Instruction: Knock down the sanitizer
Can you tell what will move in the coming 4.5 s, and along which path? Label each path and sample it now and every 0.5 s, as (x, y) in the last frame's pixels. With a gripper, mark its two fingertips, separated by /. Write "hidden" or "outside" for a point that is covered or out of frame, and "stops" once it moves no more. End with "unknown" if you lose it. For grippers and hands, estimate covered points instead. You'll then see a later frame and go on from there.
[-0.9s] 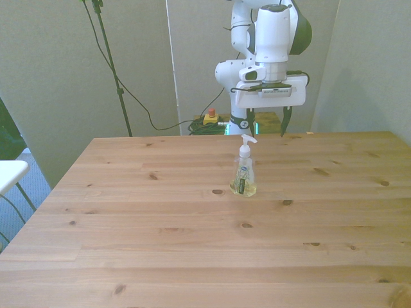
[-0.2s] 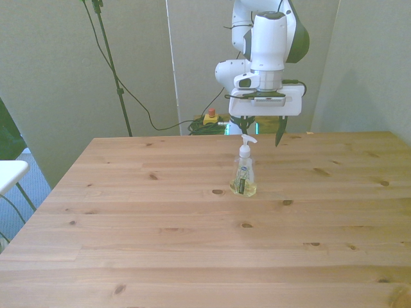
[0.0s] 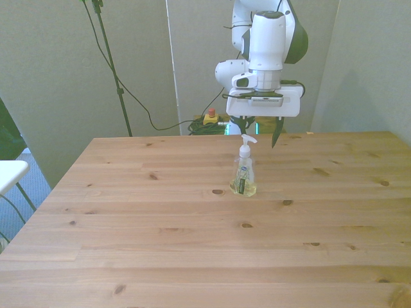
clear sanitizer pump bottle: (243, 172) (243, 172) (243, 172) (243, 173) (234, 221) stops
robot gripper: (247, 146)/(272, 148) (244, 153)/(261, 154) (246, 160)/(250, 160) (244, 170)/(247, 170) (237, 180)/(239, 180) (227, 182)/(229, 182) (230, 179)/(232, 179) (243, 168)/(245, 168) (252, 162)/(259, 162) (254, 157)/(272, 157)

